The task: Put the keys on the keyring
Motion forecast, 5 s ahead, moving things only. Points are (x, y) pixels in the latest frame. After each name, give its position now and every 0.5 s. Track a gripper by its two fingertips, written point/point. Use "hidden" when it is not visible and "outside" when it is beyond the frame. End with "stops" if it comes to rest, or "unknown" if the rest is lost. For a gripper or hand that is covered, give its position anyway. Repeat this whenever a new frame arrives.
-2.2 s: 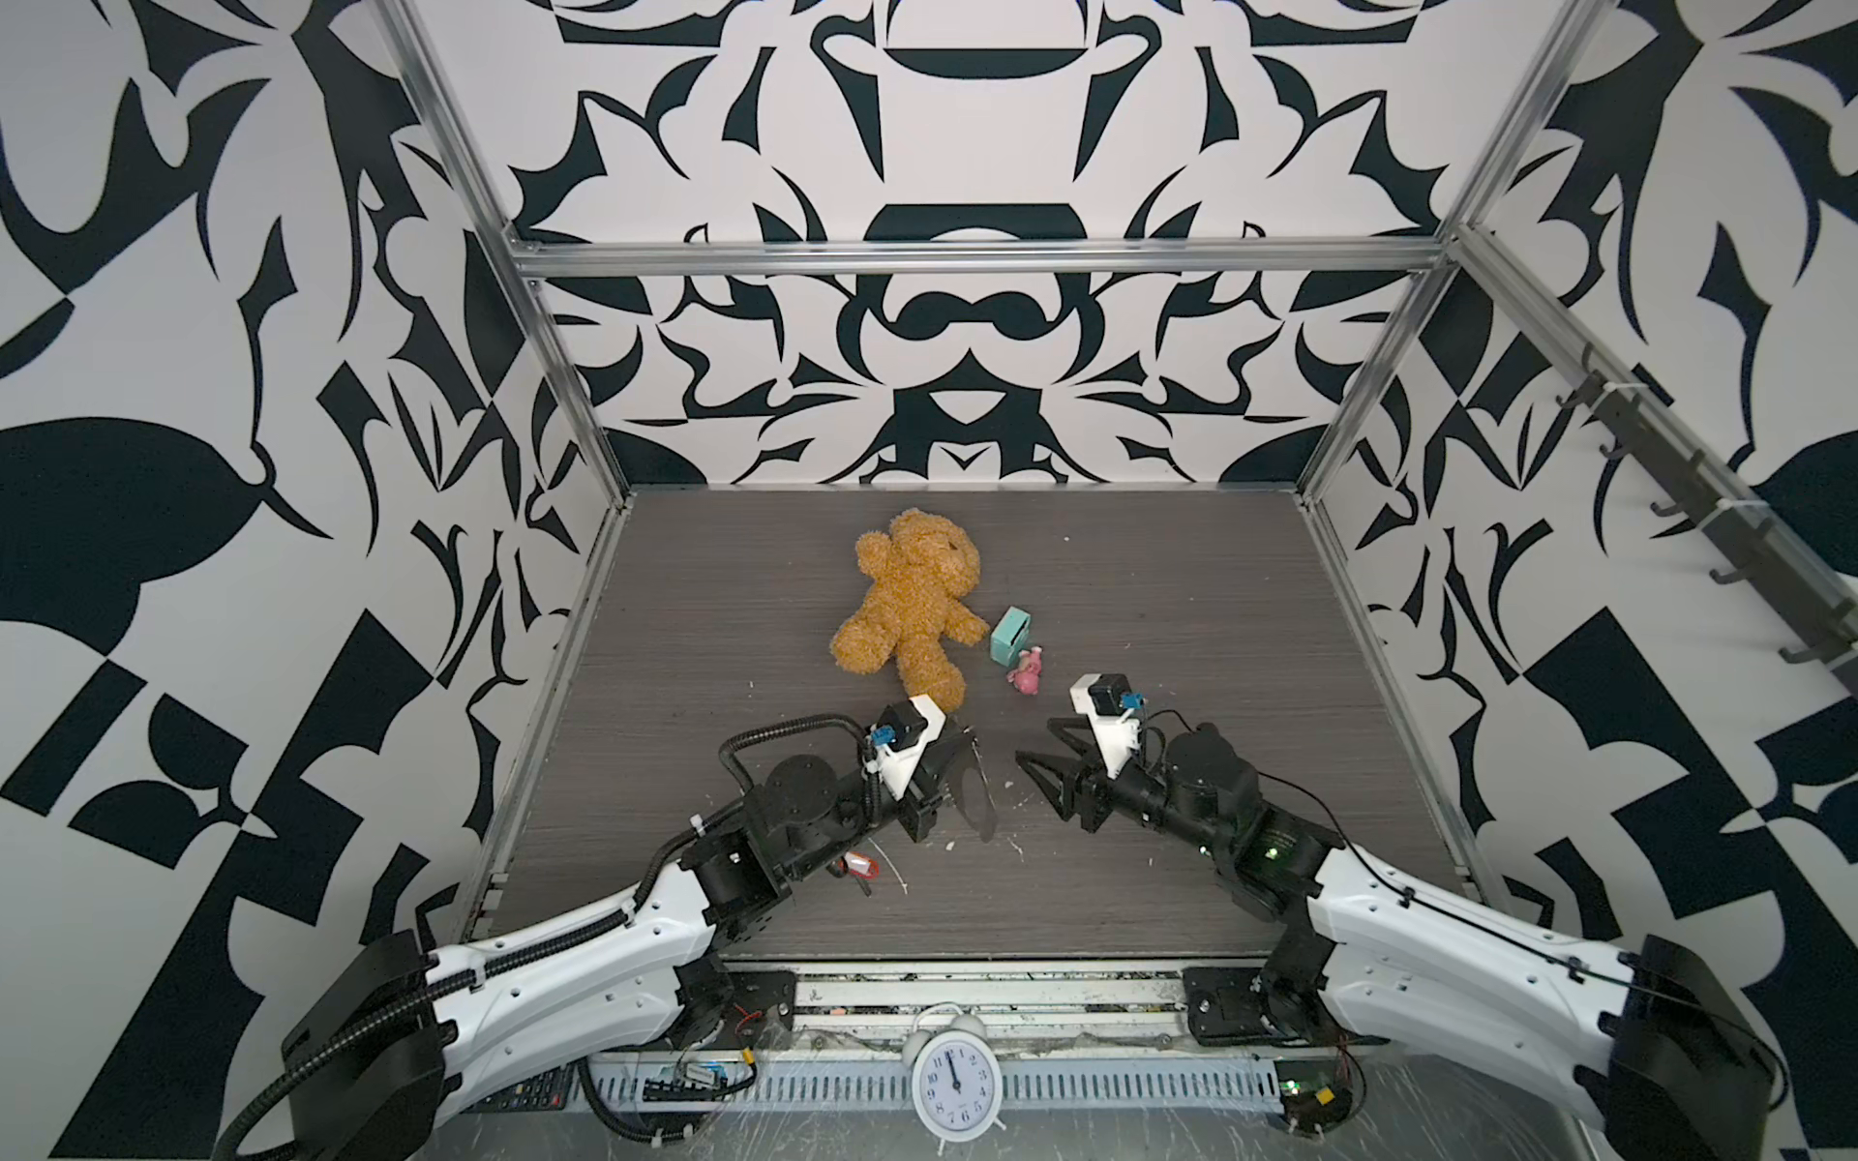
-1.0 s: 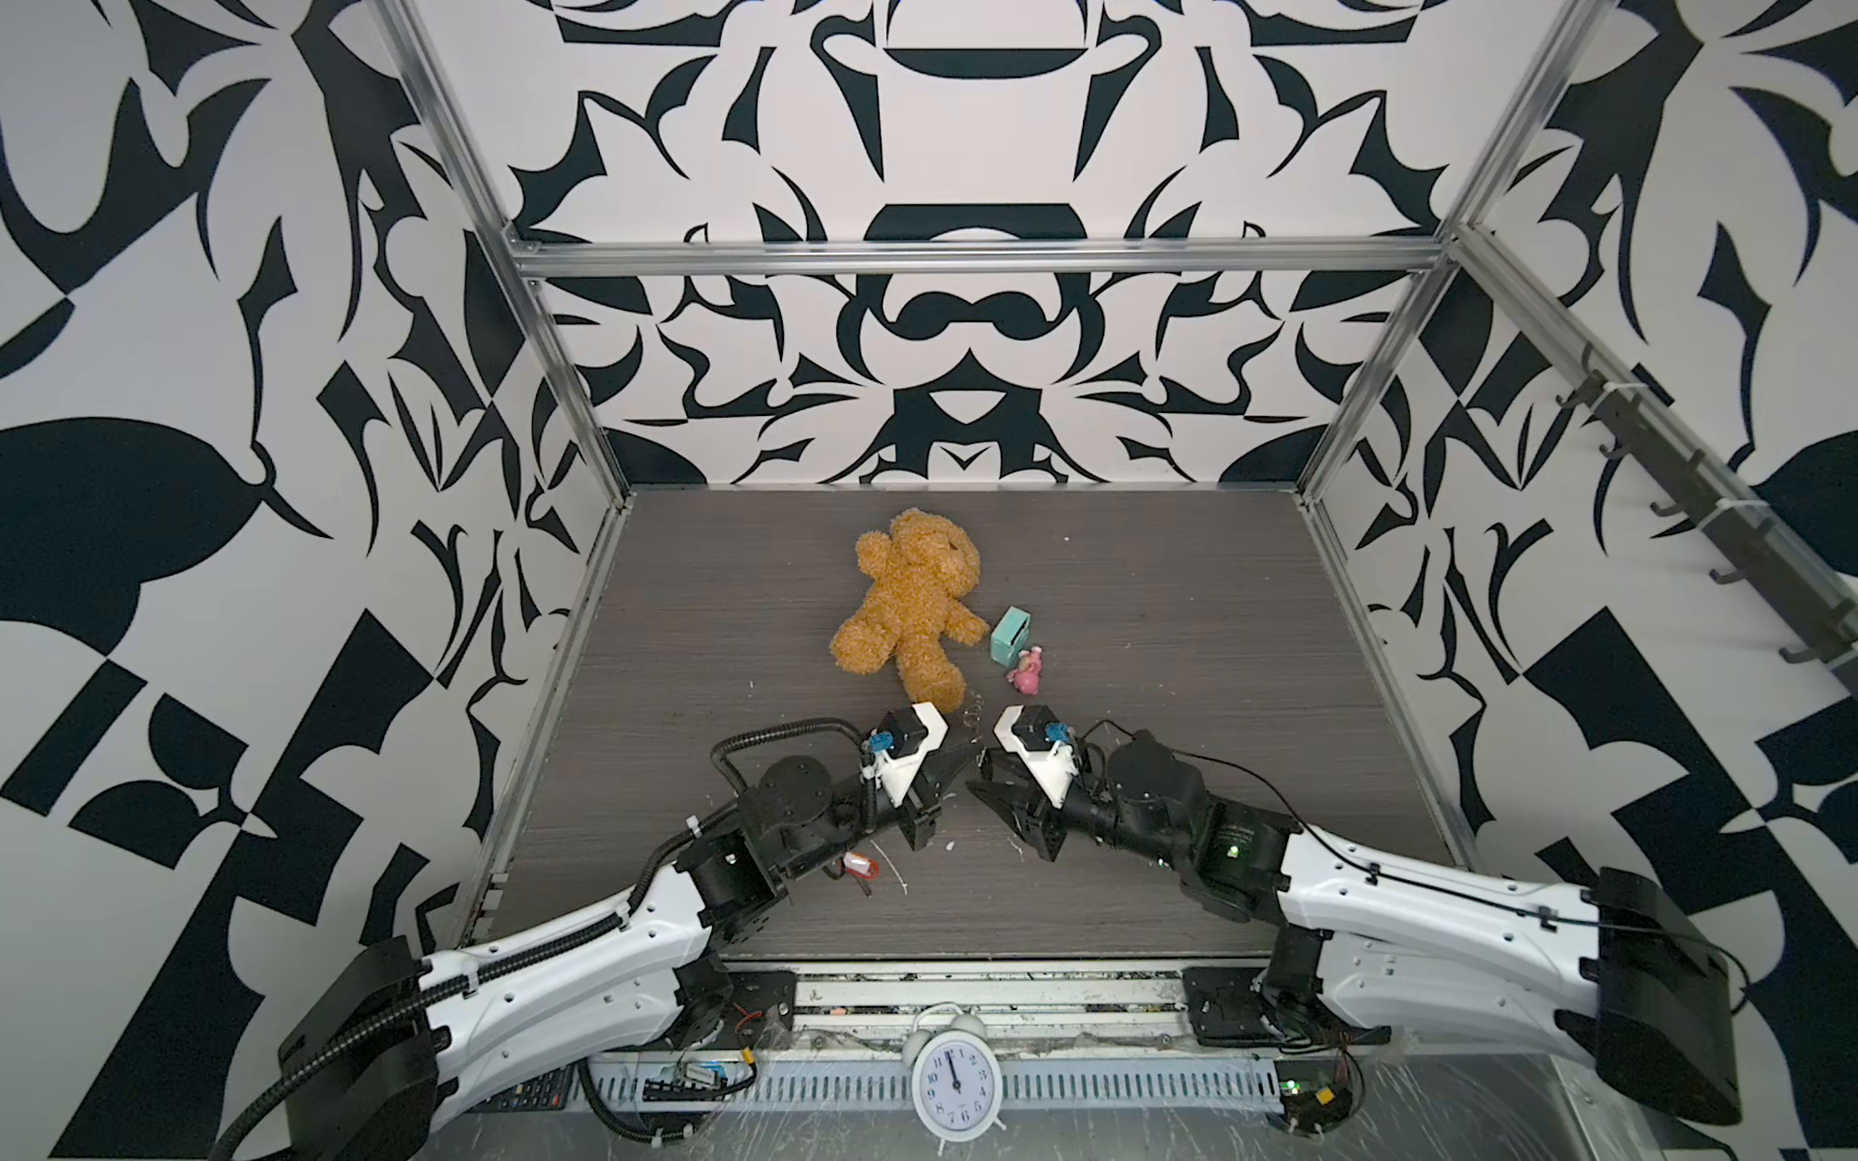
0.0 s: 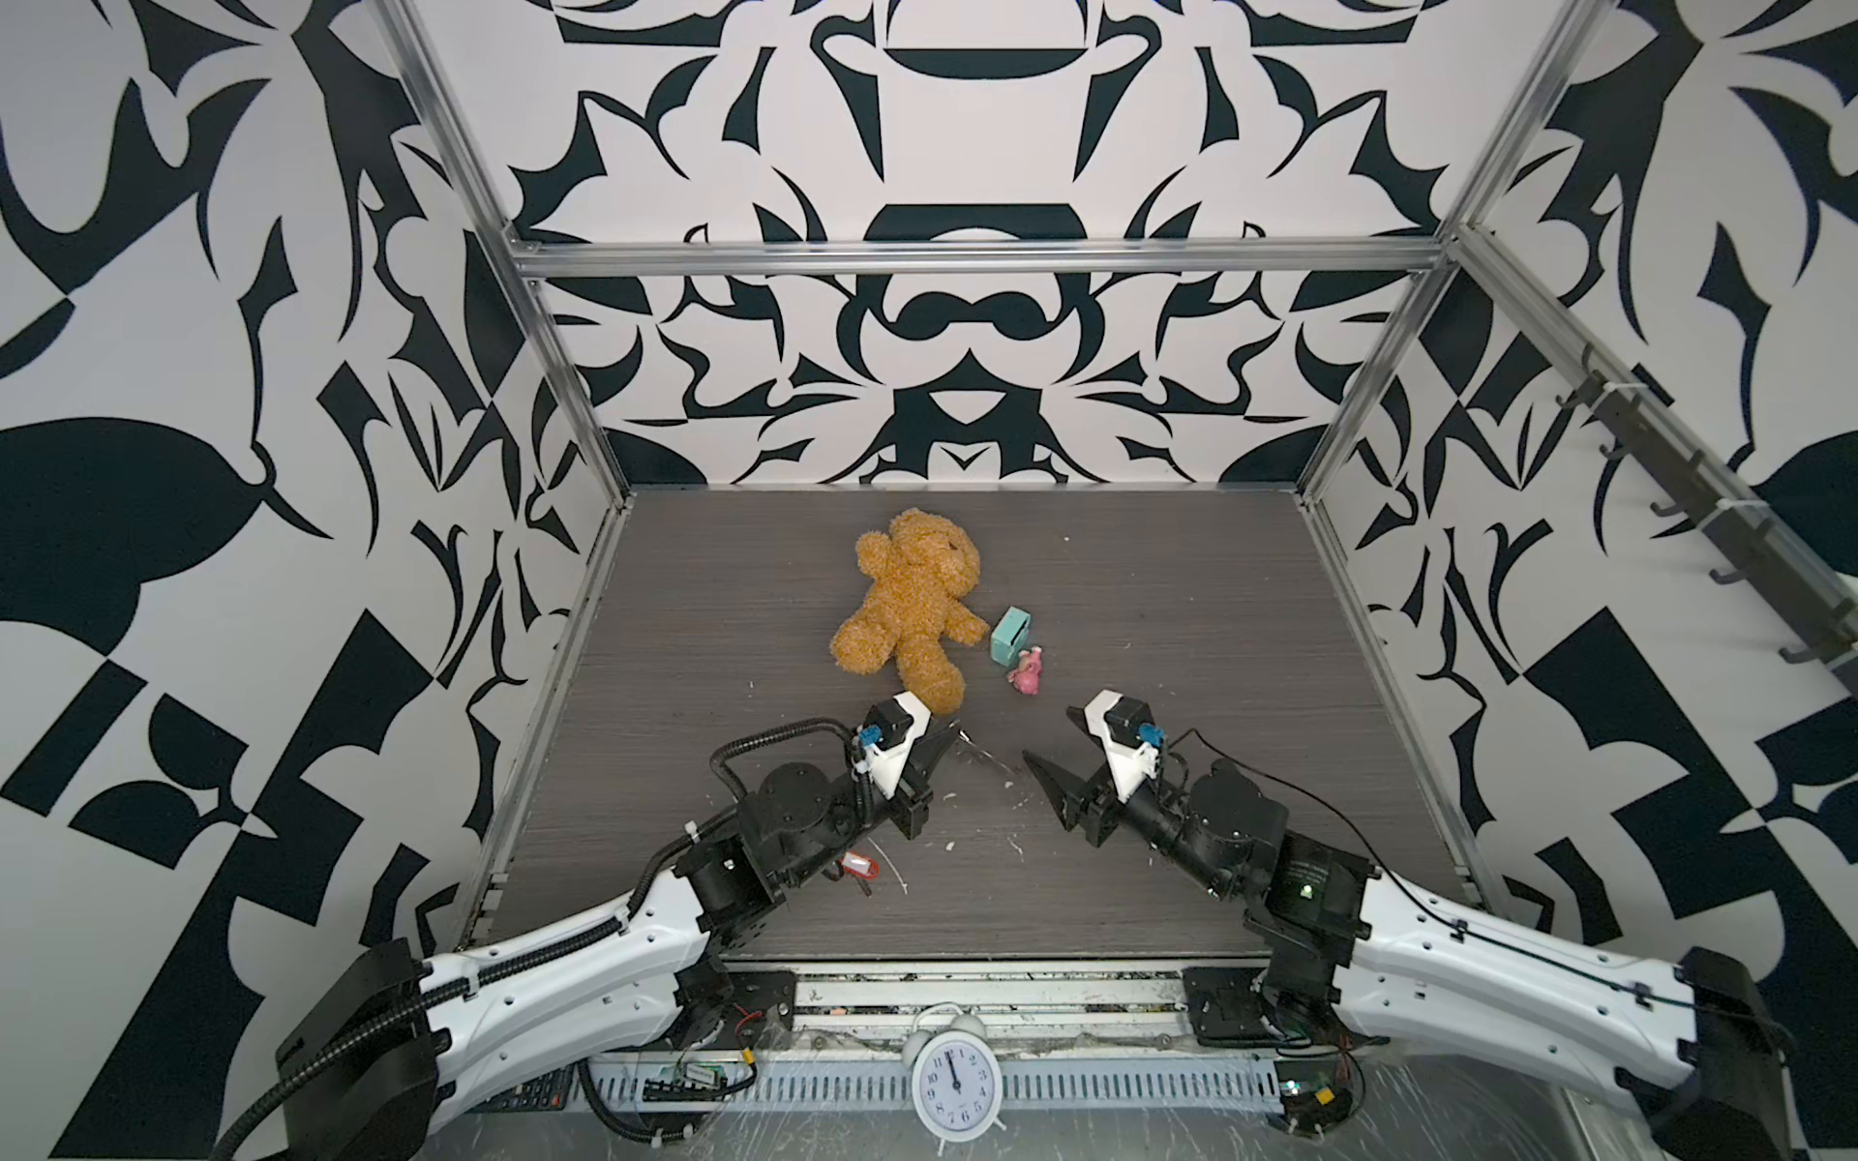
large flat metal keyring: (975, 795) (981, 795) (976, 800) (968, 813) (964, 829) (970, 820) (983, 807) (993, 791) (987, 789) (1000, 760) (1021, 714)
robot's left gripper: (958, 727)/(958, 727) (972, 742)/(972, 742) (980, 749)/(980, 749) (988, 760)/(988, 760) (1002, 779)/(1002, 779) (983, 751)/(983, 751) (983, 749)/(983, 749) (976, 734)/(982, 743) (926, 696)/(958, 724) (882, 681)/(929, 708) (883, 682)/(931, 709)
robot's right gripper: (1027, 749)/(1068, 711) (1022, 737)/(1062, 708) (991, 775)/(1023, 735) (978, 792)/(1008, 750) (977, 798)/(1000, 762) (989, 768)/(991, 766) (1002, 753)/(1003, 751) (1012, 745)/(1013, 743) (1014, 746)/(1016, 744) (1014, 719)/(1015, 718) (1062, 666)/(1063, 664)

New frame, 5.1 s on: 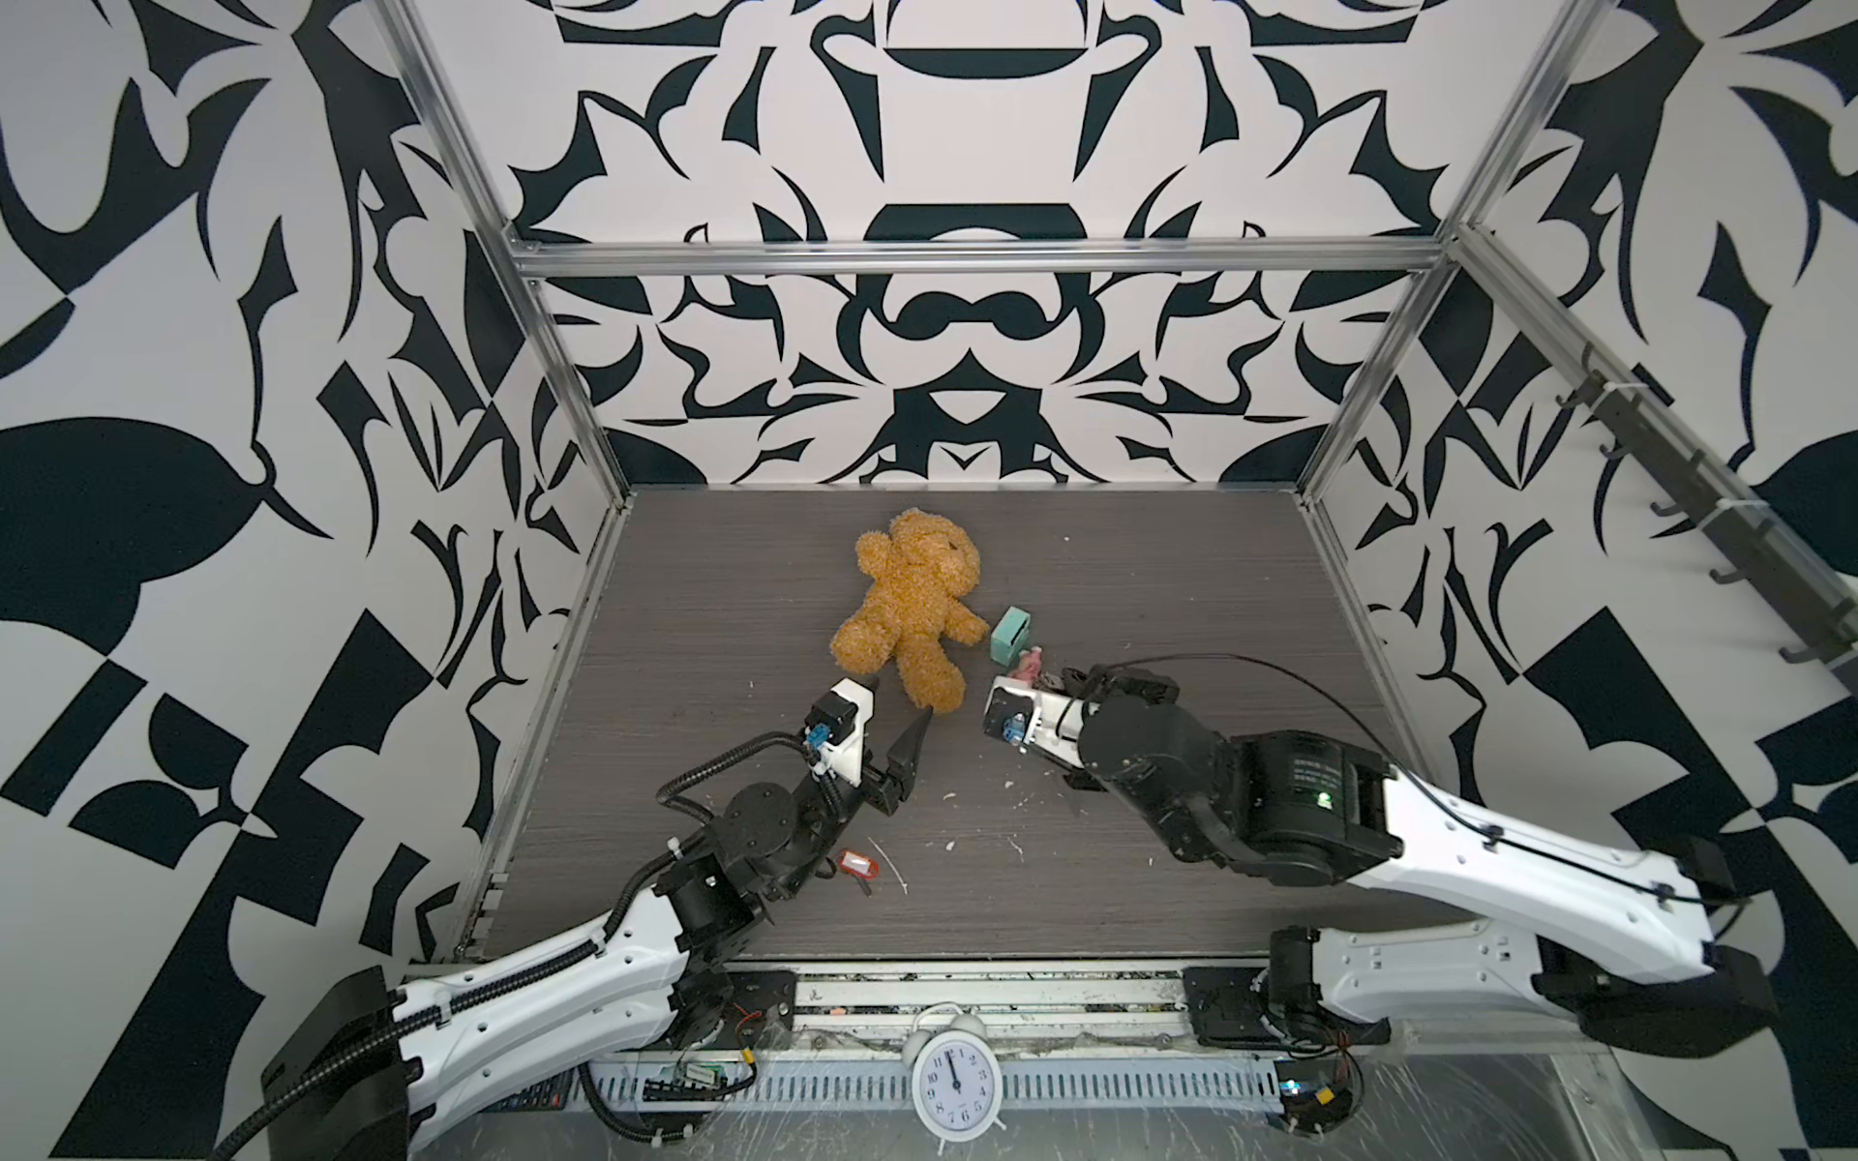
large flat metal keyring: (1025, 705) (1030, 708) (1017, 722) (1005, 743) (1007, 739) (1005, 721) (971, 742) (967, 770) (965, 770) (986, 772) (990, 781)
robot's left gripper: (879, 680)/(928, 707) (860, 680)/(912, 703) (841, 677)/(895, 698) stops
robot's right gripper: (1065, 677)/(1065, 674) (1076, 648)/(1075, 646) (1062, 634)/(1060, 632) (1073, 645)/(1072, 644) (1060, 648)/(1058, 646) (1017, 660)/(1017, 658) (1005, 666)/(1007, 664) (995, 685)/(997, 684) (991, 720)/(993, 718) (1031, 742)/(1032, 740) (1054, 781)/(1056, 781)

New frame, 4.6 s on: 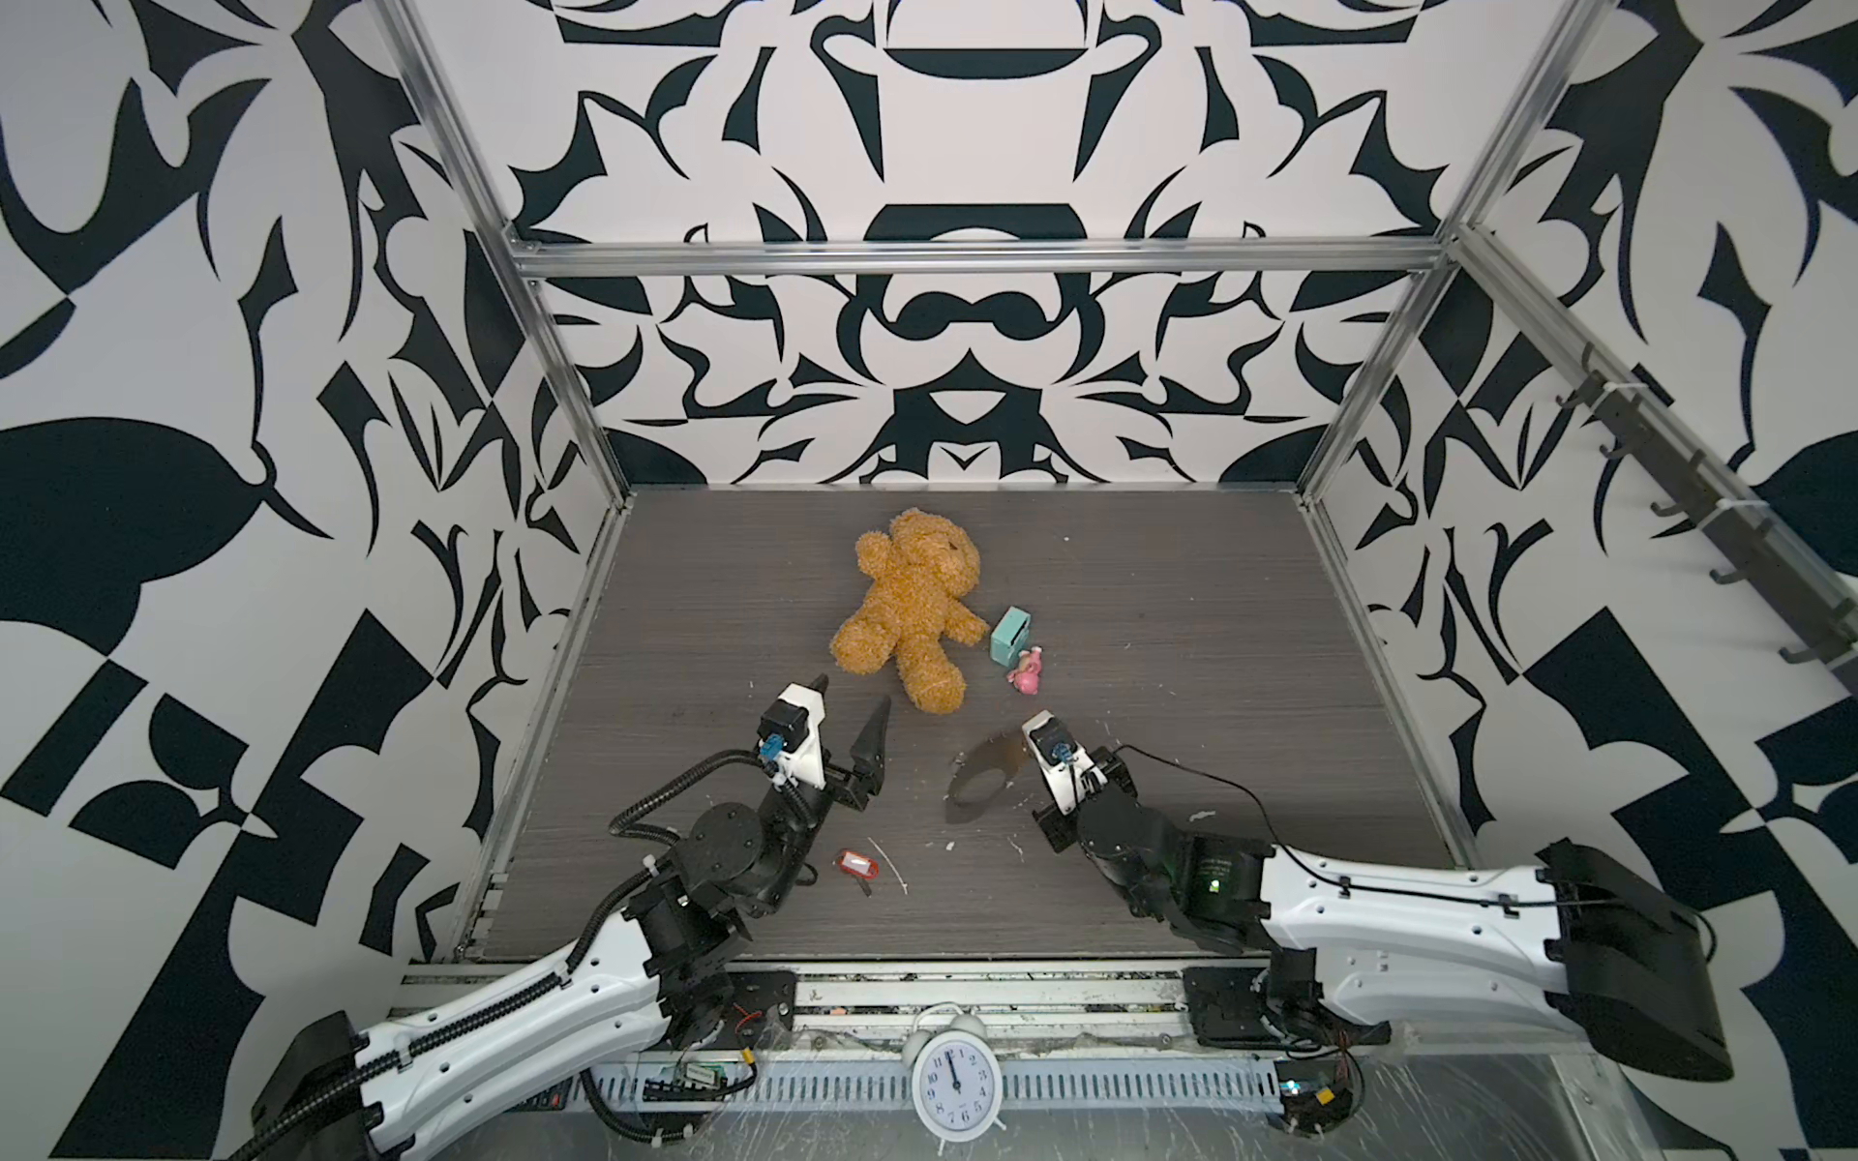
robot's left gripper: (828, 678)/(886, 698) (830, 679)/(887, 699) (831, 679)/(889, 699) (855, 684)/(909, 708) (934, 674)/(981, 706) (1007, 696)/(1038, 726) (1047, 727)/(1072, 757) (1042, 749)/(1068, 785) (1045, 763)/(1068, 798) (1046, 772)/(1058, 791) (1046, 757)/(1065, 784)
robot's right gripper: (1037, 745)/(1038, 744) (1059, 791)/(1061, 790) (1065, 811)/(1083, 806) (1054, 755)/(1077, 750) (1103, 702)/(1117, 703) (1138, 700)/(1144, 702) (1190, 702)/(1196, 704) (1204, 714)/(1208, 716) stops

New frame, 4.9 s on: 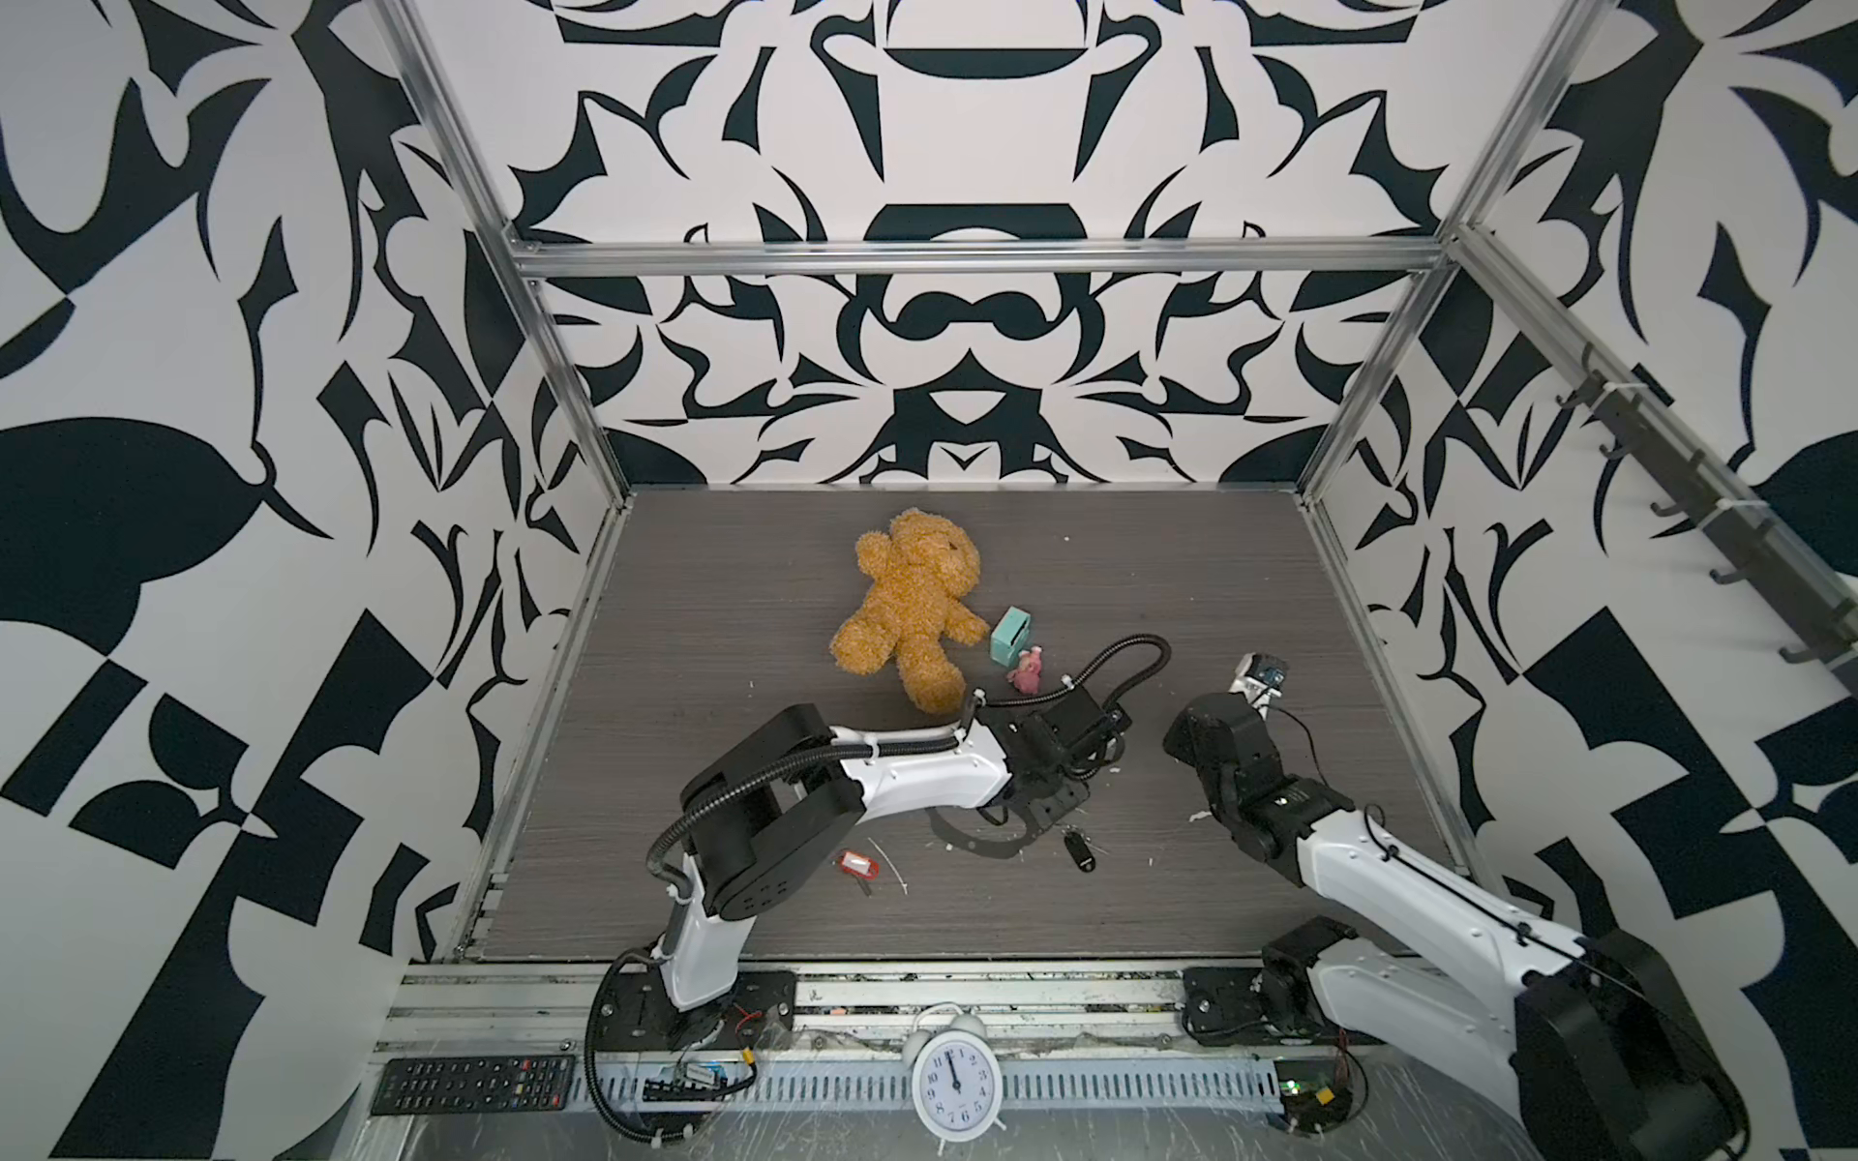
robot's left gripper: (1049, 763)/(1066, 789) (1024, 722)/(1039, 758) (1059, 712)/(1051, 746) (1032, 797)/(1013, 819) (1050, 784)/(1031, 803) (1049, 779)/(1041, 786) (1047, 777)/(1046, 778) (1042, 781)/(1042, 781) (1047, 758)/(1047, 758) (1048, 754)/(1048, 754) (1016, 742)/(1016, 742)
robot's right gripper: (1204, 709)/(1204, 709) (1204, 707)/(1204, 707) (1203, 708)/(1203, 708) (1203, 705)/(1203, 705) (1203, 705)/(1203, 705) (1203, 705)/(1203, 705) (1202, 705)/(1202, 705) (1200, 705)/(1200, 705) (1183, 701)/(1188, 704) (1132, 687)/(1169, 695) (1094, 695)/(1124, 688)

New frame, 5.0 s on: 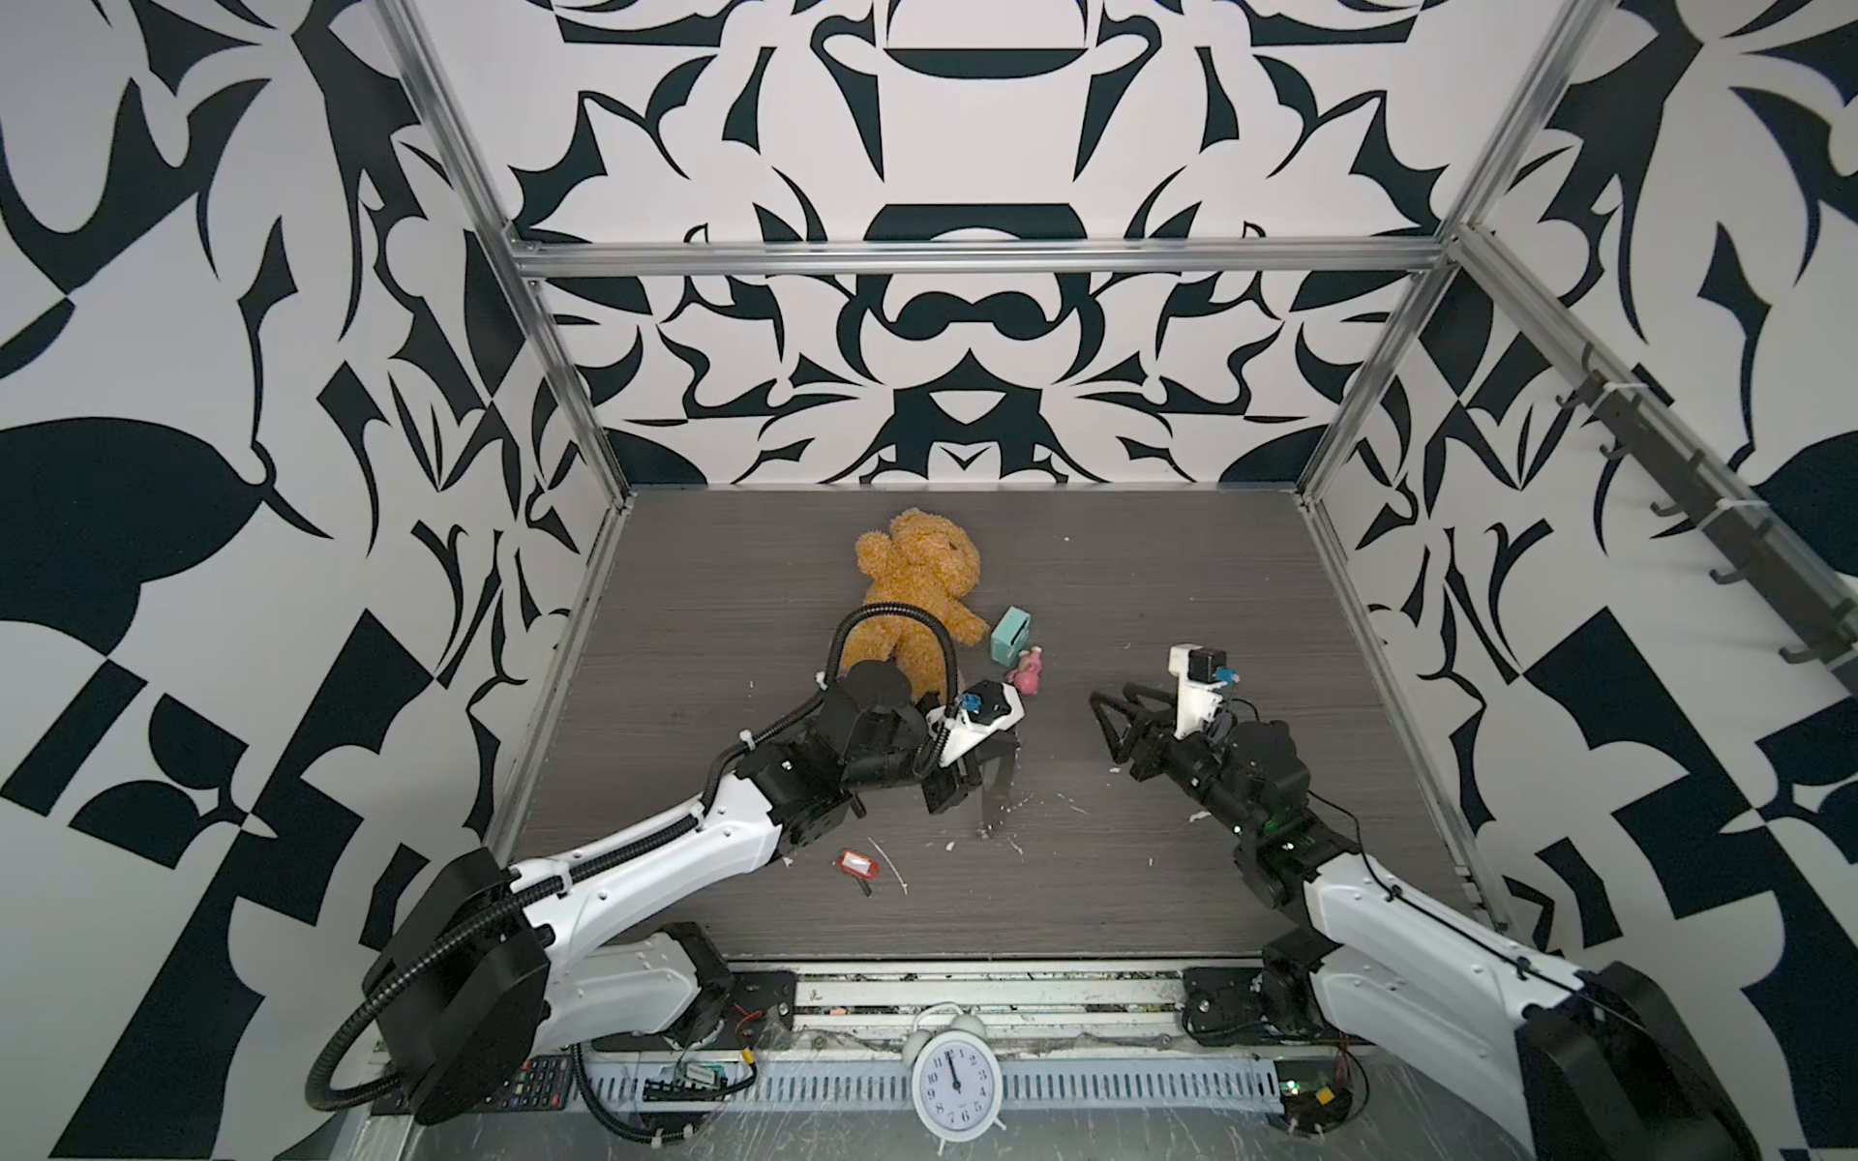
large flat metal keyring: (996, 784) (996, 791) (1000, 794) (1006, 796) (1012, 798) (1023, 824) stops
robot's left gripper: (1016, 742)/(1016, 742) (1002, 737)/(1002, 737) (997, 736)/(997, 736) (1004, 748)/(1004, 748) (1011, 757)/(1011, 757) (1017, 771)/(1017, 771) (1019, 777)/(1019, 777) (1020, 780)/(1020, 780) (1021, 778)/(1021, 778) stops
robot's right gripper: (1094, 695)/(1124, 688) (1054, 724)/(1074, 705) (1044, 746)/(1054, 730) (1033, 770)/(1041, 752) (1027, 783)/(1034, 766) (1028, 780)/(1033, 766) (1029, 781)/(1031, 773) stops

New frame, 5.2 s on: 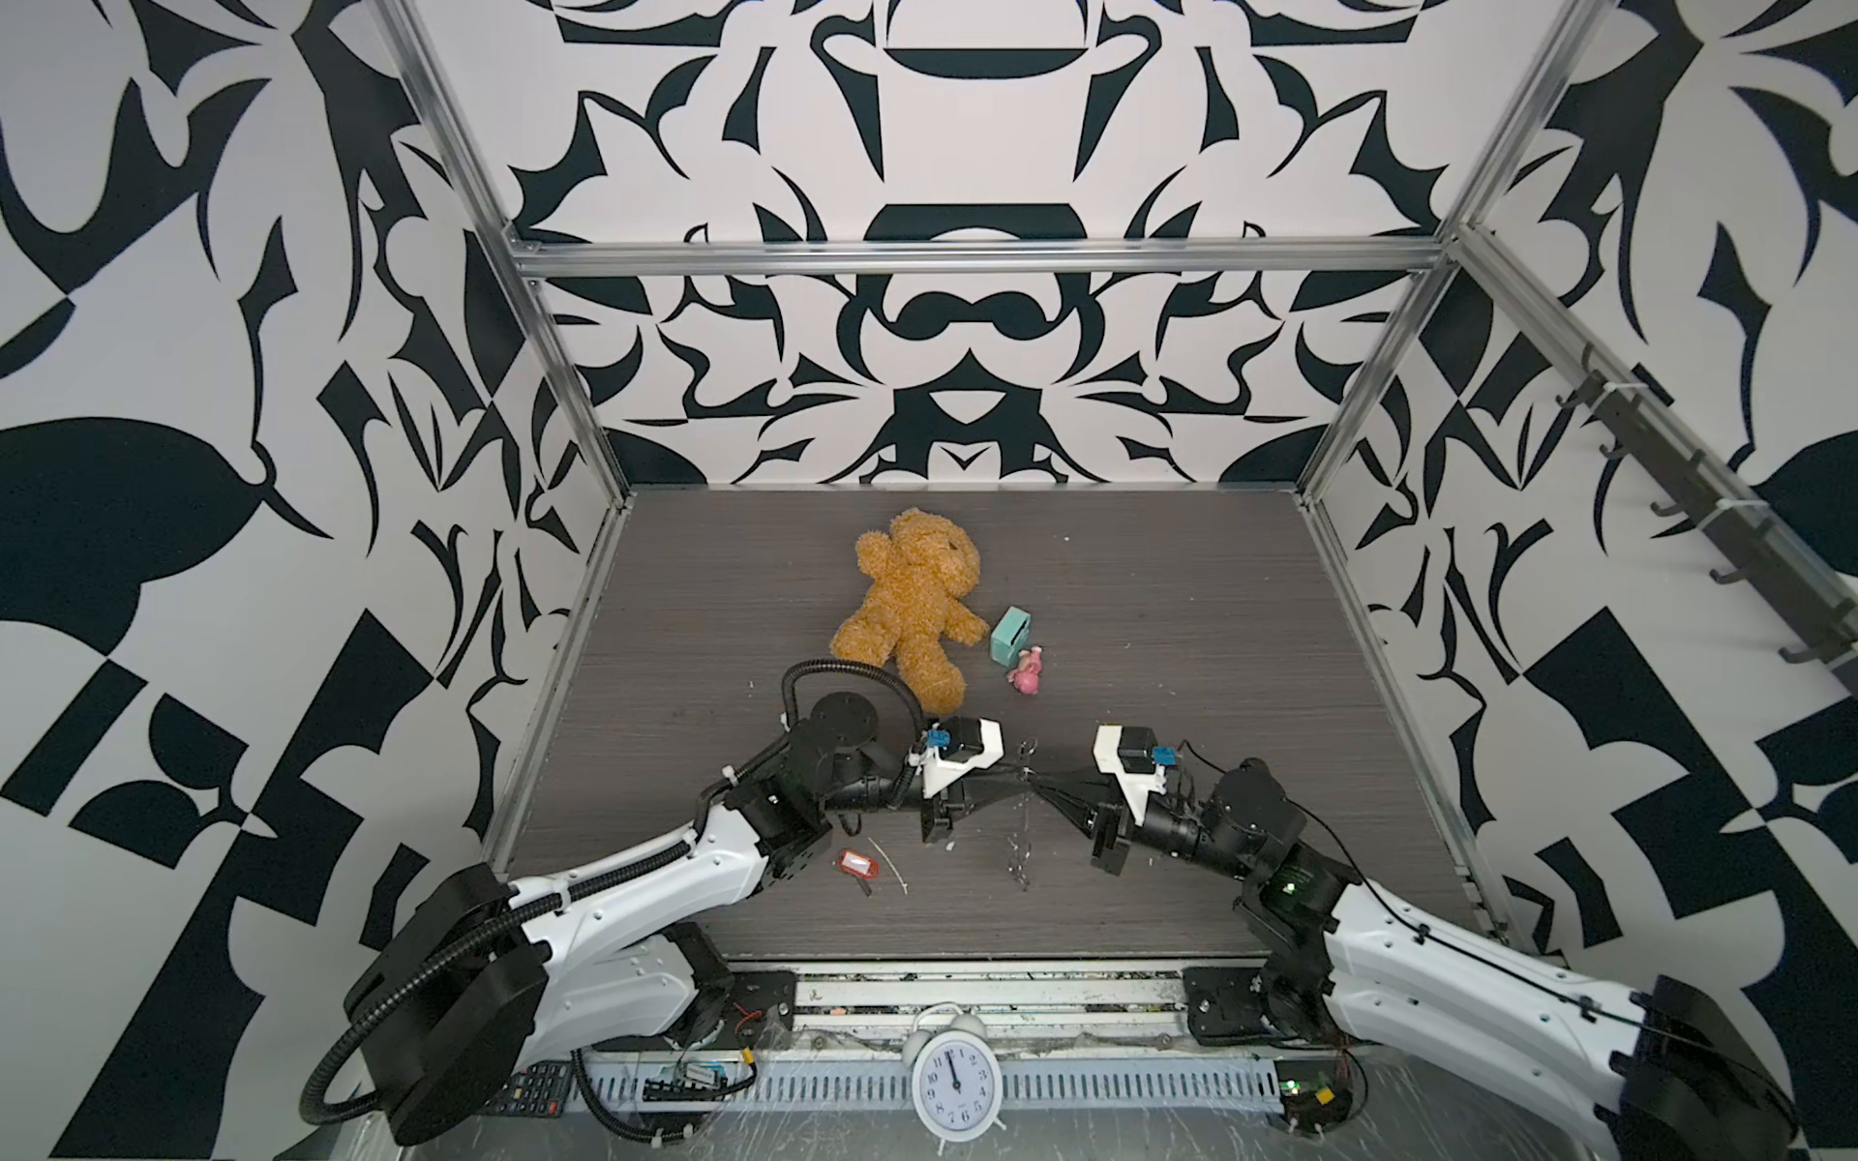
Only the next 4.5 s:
large flat metal keyring: (1019, 821) (1007, 816) (1003, 816) (975, 787) (942, 751) (909, 715) (890, 708) (876, 709) stops
robot's left gripper: (1026, 768)/(1029, 785) (1027, 772)/(1029, 785) (1029, 777)/(1029, 777) (1027, 769)/(1027, 769) (978, 716)/(978, 716) (895, 656)/(895, 656) (851, 652)/(851, 652) stops
robot's right gripper: (1030, 781)/(1030, 781) (1029, 782)/(1029, 782) (1029, 784)/(1030, 778) (1070, 746)/(1094, 720) (1076, 721)/(1127, 699) (1006, 771)/(1038, 743) (856, 899)/(887, 856) (844, 911)/(873, 869) (867, 888)/(897, 849) (880, 861)/(908, 829)

